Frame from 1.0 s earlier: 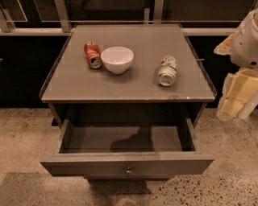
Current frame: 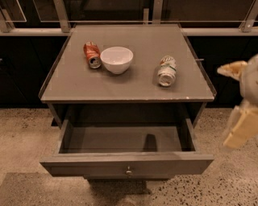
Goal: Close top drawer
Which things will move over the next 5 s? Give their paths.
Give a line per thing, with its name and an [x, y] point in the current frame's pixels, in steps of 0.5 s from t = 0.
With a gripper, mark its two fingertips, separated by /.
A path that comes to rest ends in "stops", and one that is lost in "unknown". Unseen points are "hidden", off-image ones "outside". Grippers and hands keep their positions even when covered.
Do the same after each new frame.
gray wooden drawer: [127, 142] [127, 142] [127, 142] [127, 142] [127, 142] [127, 142] [127, 142] [127, 138] [127, 130] [127, 127] [127, 124]
robot gripper: [218, 70]/[224, 148] [207, 110]/[204, 181] [182, 157]/[176, 204] [176, 181]/[177, 204] [171, 194]/[171, 201] [170, 191]/[170, 195] [168, 179]/[168, 183] [169, 168]/[168, 171] [169, 161]/[168, 164] [169, 155]/[168, 158] [168, 149]/[167, 152]

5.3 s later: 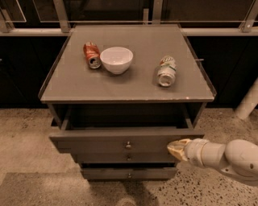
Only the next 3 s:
gray wooden drawer: [127, 122] [127, 116] [127, 113] stops
robot gripper: [168, 145]/[167, 148] [167, 140]/[166, 143] [163, 134]/[162, 136] [165, 134]/[164, 137] [168, 138]/[167, 141] [172, 144]/[171, 147] [176, 150]/[174, 153]

